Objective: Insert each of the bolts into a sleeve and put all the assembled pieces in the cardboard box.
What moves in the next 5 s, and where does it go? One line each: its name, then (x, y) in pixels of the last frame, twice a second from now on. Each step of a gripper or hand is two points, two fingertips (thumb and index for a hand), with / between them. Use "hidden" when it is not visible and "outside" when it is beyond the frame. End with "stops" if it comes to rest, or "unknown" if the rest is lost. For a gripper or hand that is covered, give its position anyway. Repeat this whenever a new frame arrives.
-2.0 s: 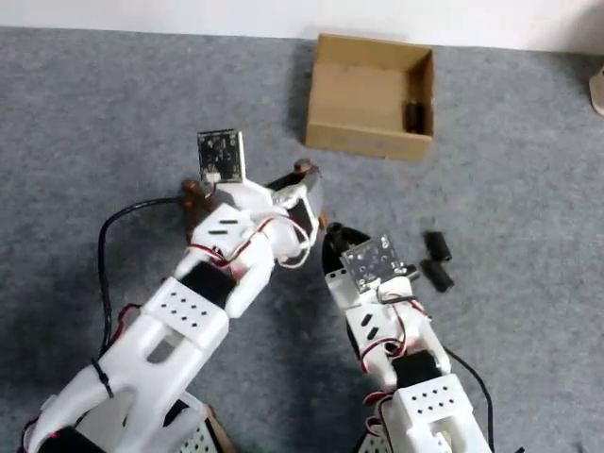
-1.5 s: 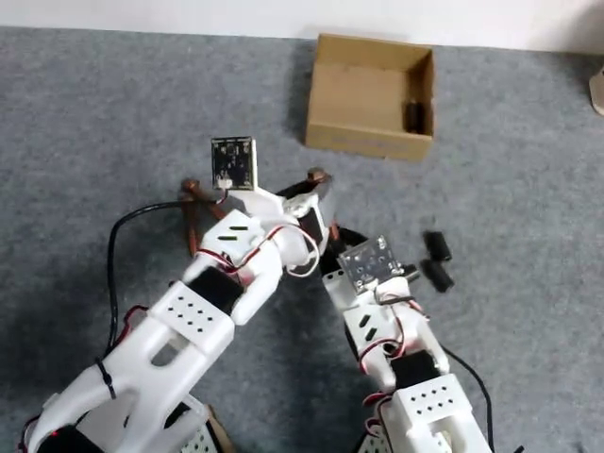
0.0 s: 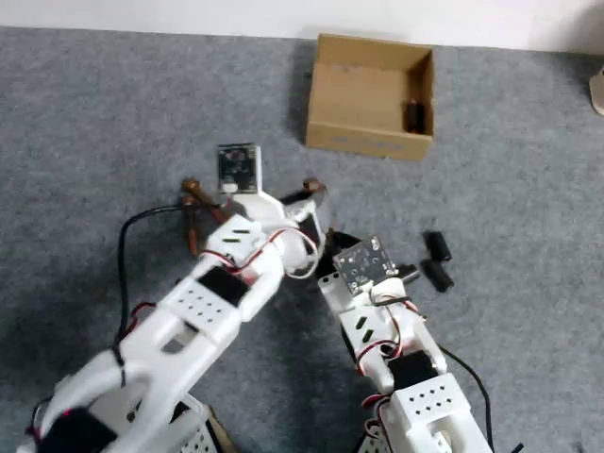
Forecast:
copper bolt: (322, 210) (327, 221) (347, 210) stops
black sleeve: (332, 247) (337, 312) (343, 327) (343, 327) (343, 327) (343, 327) (343, 327) hidden hidden hidden hidden
left gripper: (309, 193)/(325, 190) (318, 208)/(334, 205) (317, 213)/(357, 214) (302, 215)/(344, 213) (288, 217)/(332, 211) (251, 243)/(291, 241) (241, 244)/(281, 238) stops
right gripper: (322, 239)/(338, 233) (340, 236)/(349, 229) (361, 227)/(372, 225) (364, 239)/(374, 236) (367, 250)/(377, 248) (358, 269)/(371, 267) (350, 302)/(375, 292) (343, 320)/(373, 304) (338, 328)/(369, 309) (337, 330)/(364, 314) (335, 332)/(353, 322)

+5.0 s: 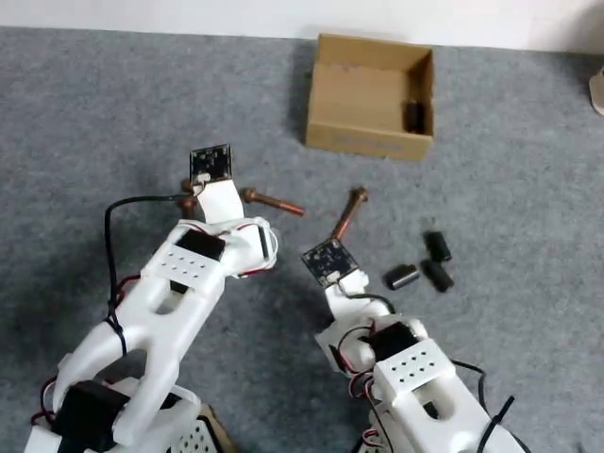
copper bolt: (191, 226) (191, 226) (191, 226) (191, 226) (191, 226) (191, 226) (191, 226) (192, 224) (194, 223) (210, 214) (244, 179)
black sleeve: hidden hidden hidden hidden hidden hidden hidden hidden hidden (370, 280) (341, 253)
left gripper: (240, 243)/(277, 236) (240, 243)/(277, 236) (240, 243)/(279, 237) (232, 242)/(270, 235) (207, 232)/(242, 223) (183, 225)/(216, 218) (177, 224)/(207, 221) (181, 218)/(205, 215) (185, 211)/(203, 210) (201, 195)/(217, 194) (237, 161)/(254, 157)
right gripper: (335, 332)/(353, 322) (337, 331)/(354, 322) (362, 315)/(379, 309) (376, 308)/(393, 304) (381, 304)/(398, 300) (382, 301)/(399, 297) (380, 299)/(397, 295) (373, 293)/(391, 288) (366, 287)/(386, 281) (359, 280)/(378, 275) (331, 252)/(351, 244)

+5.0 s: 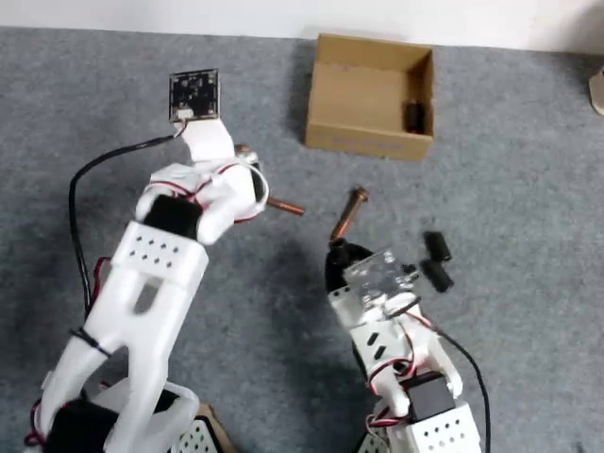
copper bolt: (244, 179) (278, 181) (296, 199) (311, 214) (324, 241) (325, 245) (351, 248) (364, 245) (368, 238) (394, 191) (407, 148)
black sleeve: (341, 253) (327, 257) (327, 257) (327, 257) (329, 258) (329, 258) (353, 257) (365, 252) (369, 244) (394, 197) (407, 153)
left gripper: (237, 161)/(254, 157) (266, 163)/(283, 160) (281, 181)/(299, 174) (296, 198)/(313, 192) (315, 235)/(334, 230) (314, 240)/(335, 238) (293, 237)/(344, 238) (263, 239)/(326, 239) (226, 243)/(292, 242) stops
right gripper: (331, 252)/(351, 244) (317, 256)/(337, 246) (317, 256)/(337, 246) (317, 256)/(337, 246) (320, 254)/(341, 244) (320, 256)/(341, 247) (343, 253)/(363, 248) (354, 247)/(374, 243) (358, 239)/(377, 234) (384, 192)/(404, 189) (397, 150)/(417, 148)

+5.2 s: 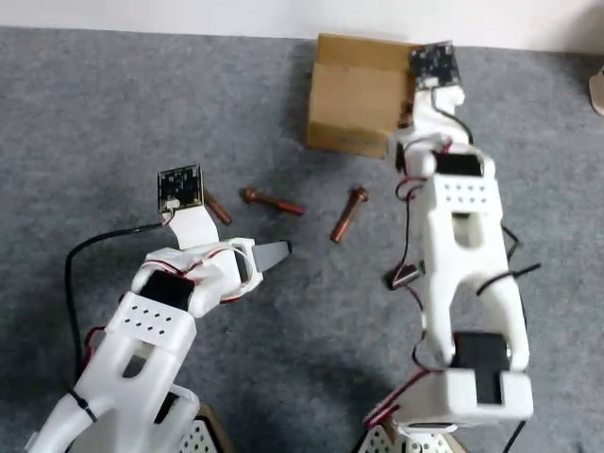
copper bolt: (409, 131) (422, 99) (418, 84) (390, 108) hidden hidden (397, 116) stops
black sleeve: (409, 137) hidden hidden hidden hidden hidden (396, 121) stops
right gripper: (399, 135)/(418, 132) (412, 106)/(431, 105) (410, 93)/(428, 92) (382, 115)/(401, 114) (386, 117)/(412, 117) (396, 116)/(425, 115) (422, 126)/(450, 124) (440, 169)/(469, 167) (445, 201)/(474, 197) (447, 229)/(475, 221) (441, 240)/(470, 229)
hand on the right: outside outside (587, 394)/(571, 413) (553, 394)/(493, 418) (589, 416)/(549, 417) outside outside outside outside outside outside

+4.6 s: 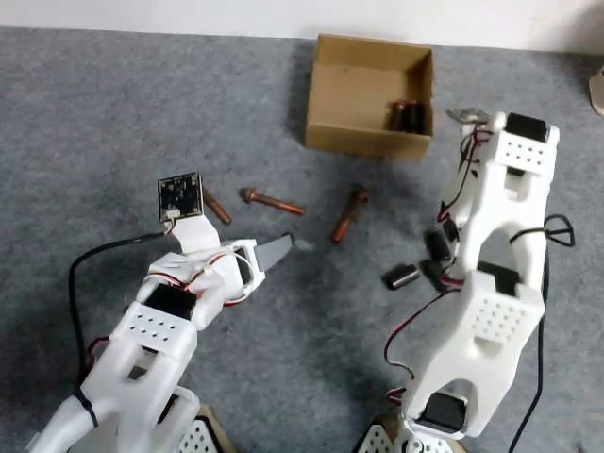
black sleeve: (437, 246) (437, 246) (437, 246) (437, 246) (437, 246) hidden hidden hidden (431, 273) stops
black sleeve: (437, 276) (437, 276) (437, 276) (437, 276) (437, 276) (430, 287) hidden hidden hidden hidden hidden
left gripper: (227, 246)/(293, 238) (227, 246)/(293, 238) (227, 246)/(293, 238) (230, 247)/(294, 241) (235, 249)/(298, 247) (270, 263)/(332, 278) (284, 245)/(337, 262) (298, 227)/(341, 245) (311, 210)/(345, 228) (325, 216)/(359, 239) (337, 223)/(363, 242)
right gripper: (447, 234)/(476, 226) (440, 241)/(468, 230) (432, 248)/(461, 235) (428, 252)/(454, 239) (428, 251)/(447, 243) (421, 250)/(440, 245) (421, 257)/(440, 255) (422, 264)/(441, 264) (422, 271)/(442, 273) stops

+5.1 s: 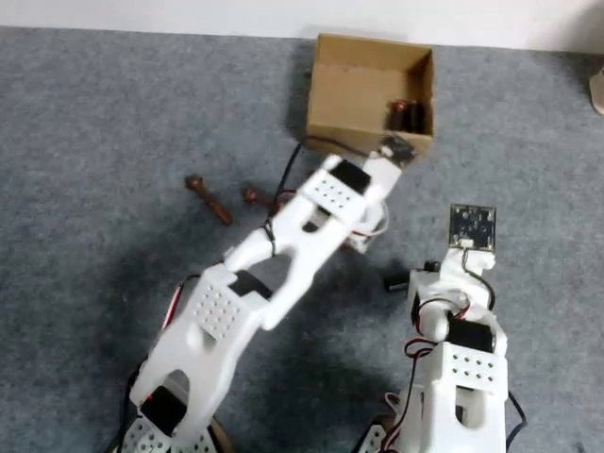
copper bolt: (347, 222) (329, 235) (314, 245) (314, 245) hidden hidden (314, 238) hidden (311, 220) (304, 214) (291, 229)
black sleeve: (431, 274) (431, 275) (431, 276) (431, 276) (431, 276) (431, 276) (431, 276) (428, 282) (426, 281) (424, 273) (409, 271)
left gripper: (339, 225)/(357, 237) (338, 203)/(356, 213) (334, 190)/(351, 201) (315, 215)/(333, 234) (307, 225)/(322, 249) (307, 226)/(324, 250) (308, 226)/(326, 251) (309, 215)/(322, 227) (310, 204)/(324, 213) (304, 192)/(319, 198) (291, 208)/(306, 214)
right gripper: (422, 272)/(442, 274) (422, 273)/(442, 275) (422, 274)/(442, 276) (422, 274)/(442, 276) (422, 274)/(442, 276) (422, 274)/(442, 276) (422, 274)/(442, 276) (419, 280)/(439, 282) (417, 278)/(436, 281) (413, 271)/(434, 274) (398, 269)/(419, 270)

